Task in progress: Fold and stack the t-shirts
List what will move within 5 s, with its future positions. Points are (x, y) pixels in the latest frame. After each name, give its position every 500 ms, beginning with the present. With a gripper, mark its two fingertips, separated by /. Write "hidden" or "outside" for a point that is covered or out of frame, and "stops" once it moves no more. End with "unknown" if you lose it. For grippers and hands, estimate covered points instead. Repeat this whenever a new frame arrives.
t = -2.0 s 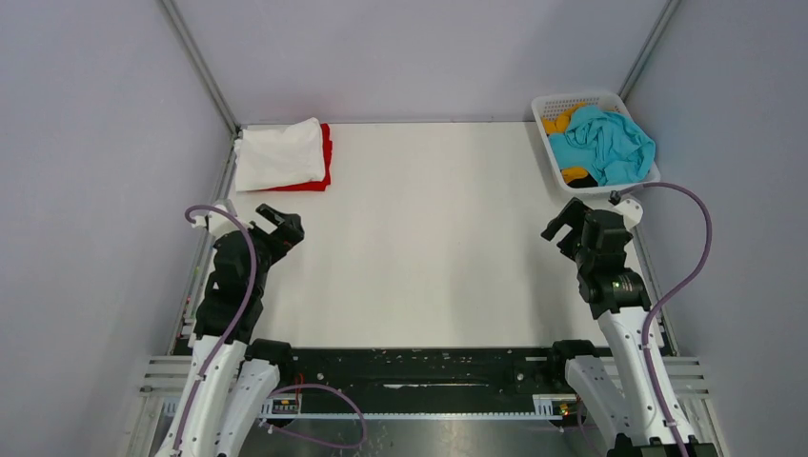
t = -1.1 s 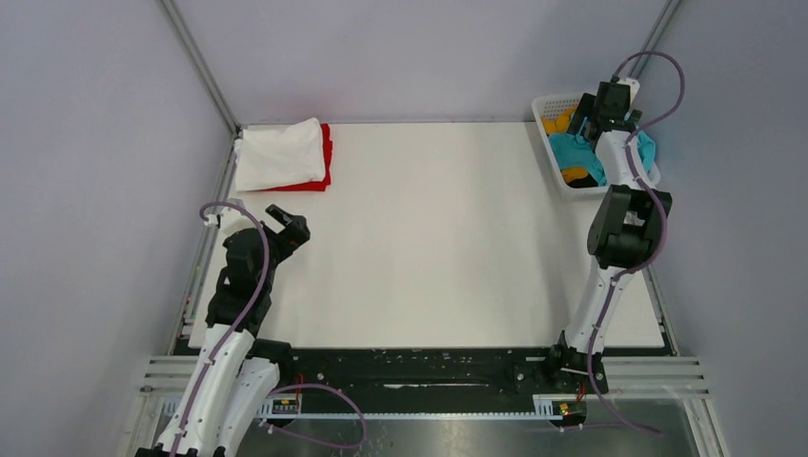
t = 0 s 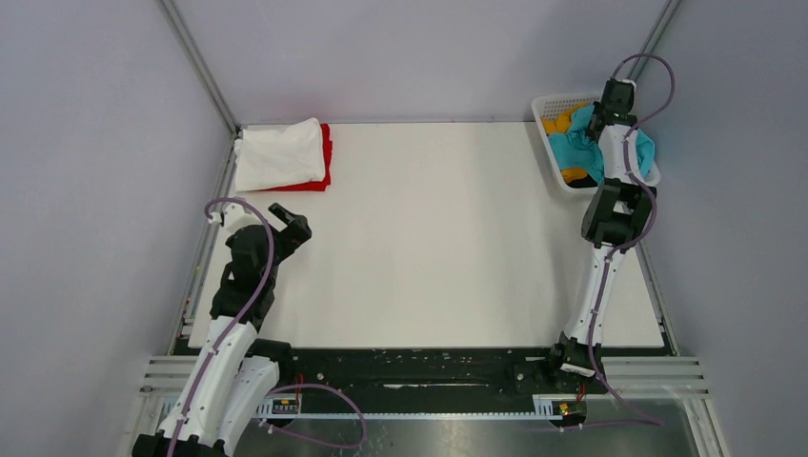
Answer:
teal t-shirt: (602, 144) (585, 129) (480, 115) (408, 193) (442, 273) (442, 273) (442, 273) (439, 275) (438, 275) (430, 273) (401, 252)
robot's left gripper: (274, 238)/(303, 217) (271, 240)/(300, 219) (280, 242)/(307, 222) (289, 251)/(314, 228) (321, 292)/(347, 273) (352, 291)/(375, 281) (371, 281)/(372, 280) (367, 283)/(368, 283) (363, 283)/(364, 283) (346, 267)/(347, 267) (319, 214)/(320, 213)
robot's right gripper: (597, 136)/(597, 136) (607, 80)/(607, 80) (493, 52)/(493, 52) (455, 167)/(457, 166) (514, 231)/(549, 244) (482, 255)/(513, 262) (451, 251)/(483, 250) (440, 246)/(465, 246) (461, 240)/(465, 240) (498, 233)/(498, 233) (508, 208)/(508, 208)

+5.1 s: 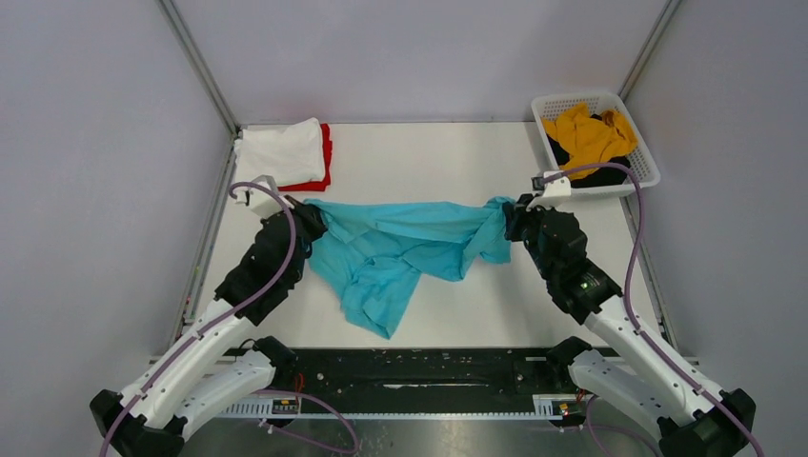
teal t-shirt: (396, 249) (389, 216) (384, 251) (395, 276) (403, 269) (405, 265) (415, 246) (414, 233) stops
robot's left gripper: (315, 205)/(316, 204) (271, 169)/(272, 168) (187, 201)/(187, 201) (295, 155)/(298, 154) (321, 201)/(355, 189) (352, 278)/(385, 268) (365, 223)/(395, 211) (345, 243)/(378, 231) (323, 303)/(342, 294) (348, 293)/(349, 293) (343, 291)/(344, 291)
robot's right gripper: (506, 203)/(506, 203) (521, 175)/(521, 175) (578, 226)/(578, 226) (537, 189)/(537, 189) (497, 214)/(533, 220) (472, 257)/(503, 267) (466, 241)/(497, 252) (488, 233)/(520, 247) (514, 245)/(545, 263) (513, 252)/(544, 270) (523, 269)/(554, 287)

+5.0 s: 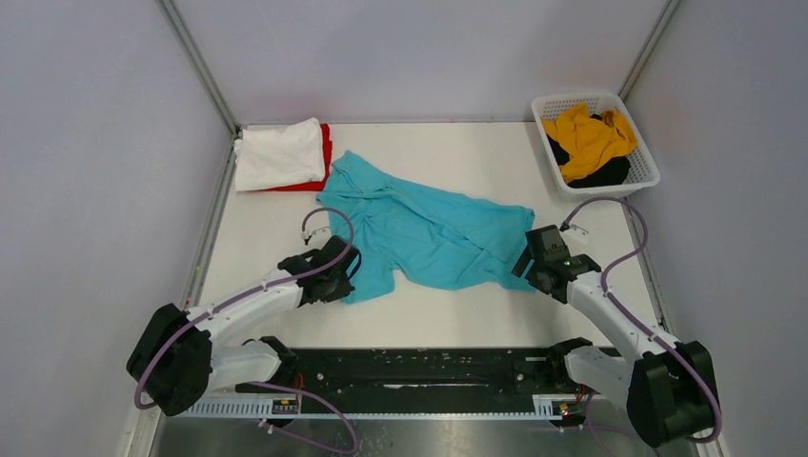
teal t-shirt: (415, 230) (415, 230) (411, 227) (396, 233) (372, 269) (403, 267) (430, 262) stops
robot's left gripper: (343, 291)/(344, 290) (337, 287)/(338, 287) (332, 269)/(332, 269) (276, 191)/(277, 191) (159, 140)/(160, 140) (197, 129)/(198, 129) (322, 114)/(322, 114) (352, 137)/(384, 133) (347, 173)/(380, 163) (375, 193)/(400, 176) (385, 180)/(407, 161)
robot's right gripper: (523, 272)/(554, 289) (521, 284)/(531, 289) (522, 272)/(522, 272) (559, 216)/(559, 216) (630, 227)/(630, 227) (645, 232)/(645, 232) (561, 193)/(561, 193) (512, 160)/(545, 171) (502, 201)/(533, 213) (489, 218)/(517, 231) (488, 221)/(517, 234)

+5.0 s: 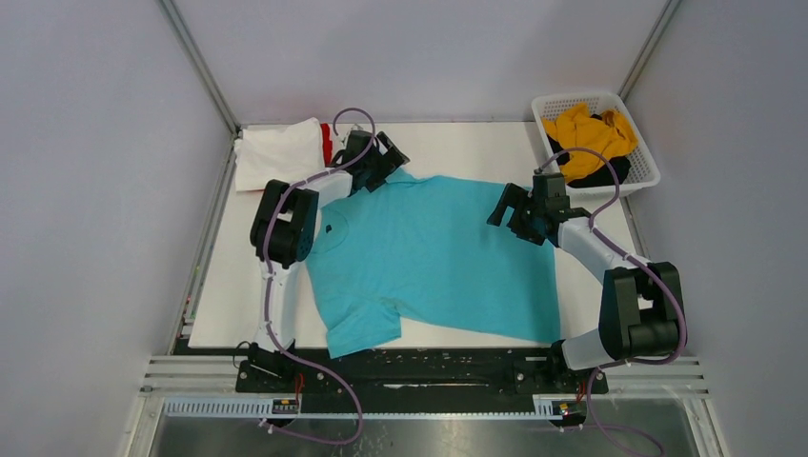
teal t-shirt: (429, 258) (430, 255) (430, 252) (429, 251) (428, 250) (427, 249) (428, 243) (430, 232) (433, 224) stops
robot's left gripper: (386, 179)/(407, 159) (415, 124)/(432, 105) (409, 131)/(433, 116) (370, 192)/(397, 177) (353, 208)/(378, 189) (352, 203)/(375, 182) (350, 206)/(374, 186) (348, 208)/(373, 188) (348, 181)/(373, 162) (359, 242)/(393, 233) (360, 319)/(384, 320)
robot's right gripper: (488, 221)/(517, 234) (490, 223)/(519, 236) (491, 224)/(521, 237) (487, 238)/(516, 253) (477, 203)/(505, 216) (477, 196)/(502, 184) (495, 226)/(499, 197) (498, 190)/(499, 160) (494, 187)/(502, 157) (520, 138)/(560, 144) (526, 242)/(558, 260)

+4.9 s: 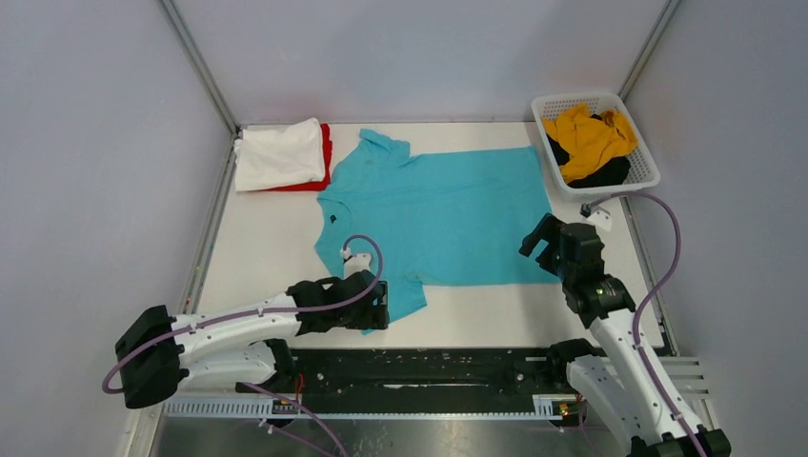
teal t-shirt: (433, 223) (433, 224) (428, 228) (423, 234) (423, 234) (423, 234) (425, 230) (430, 220) (432, 209) stops
robot's left gripper: (360, 317)/(387, 318) (369, 319)/(379, 319) (360, 321)/(360, 321) (345, 330)/(346, 330) (347, 330)/(348, 330) (349, 327)/(350, 327) (367, 301)/(368, 301) (366, 239)/(366, 239) (361, 205)/(361, 204) (346, 185)/(363, 175) (343, 217)/(373, 200)
robot's right gripper: (525, 238)/(557, 255) (528, 249)/(560, 267) (529, 261)/(562, 280) (535, 284)/(564, 307) (533, 291)/(554, 311) (540, 287)/(541, 288) (534, 287)/(534, 287) (537, 260)/(537, 260) (541, 240)/(541, 240) (534, 215)/(550, 225) (499, 215)/(530, 228)

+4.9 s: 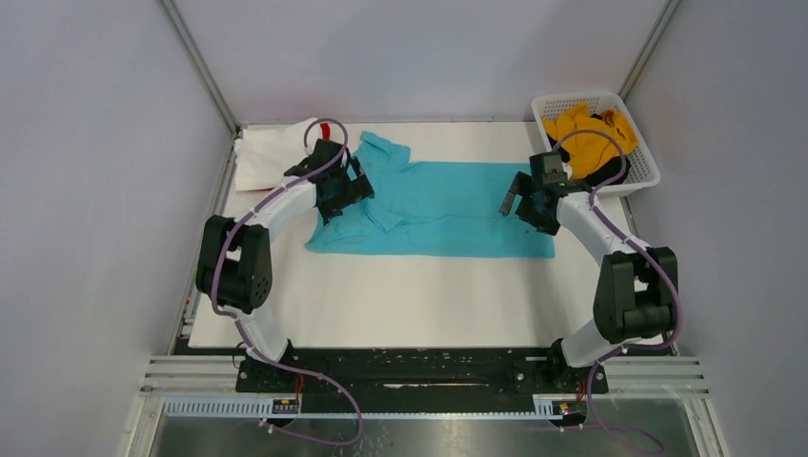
teal t-shirt: (431, 206) (431, 206) (423, 240) (424, 261) (424, 270) stops
robot's left gripper: (343, 212)/(372, 196) (349, 233)/(377, 216) (337, 270)/(364, 252) (333, 310)/(361, 291) (353, 291)/(375, 278) (366, 279)/(369, 278) (380, 262)/(384, 260) (371, 227)/(402, 214) (349, 175)/(381, 168) (351, 184)/(376, 178) (361, 188)/(362, 187)
robot's right gripper: (505, 214)/(537, 228) (471, 228)/(500, 241) (476, 266)/(504, 280) (488, 291)/(518, 303) (487, 285)/(518, 296) (489, 286)/(520, 296) (491, 284)/(522, 294) (497, 274)/(530, 284) (500, 273)/(533, 282) stops

